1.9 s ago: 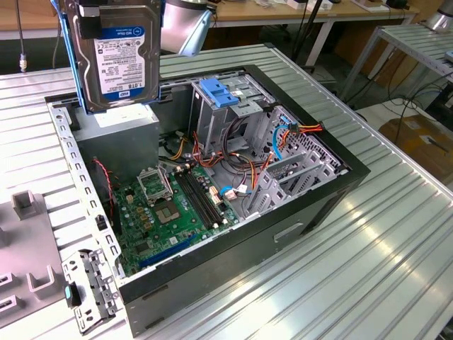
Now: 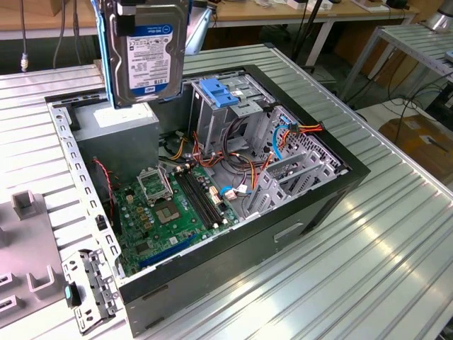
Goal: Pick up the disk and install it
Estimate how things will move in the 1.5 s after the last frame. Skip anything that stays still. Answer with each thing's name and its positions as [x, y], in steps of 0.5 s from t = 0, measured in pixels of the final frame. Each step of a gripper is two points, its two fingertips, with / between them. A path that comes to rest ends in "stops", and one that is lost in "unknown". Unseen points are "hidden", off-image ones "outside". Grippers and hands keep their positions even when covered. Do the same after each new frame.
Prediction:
hard disk in blue caddy: [145, 50] [154, 49] [161, 49] [162, 49]
gripper: [120, 24]/[128, 36] [130, 24]/[139, 35] [134, 23]/[143, 34] [136, 23]/[145, 34]

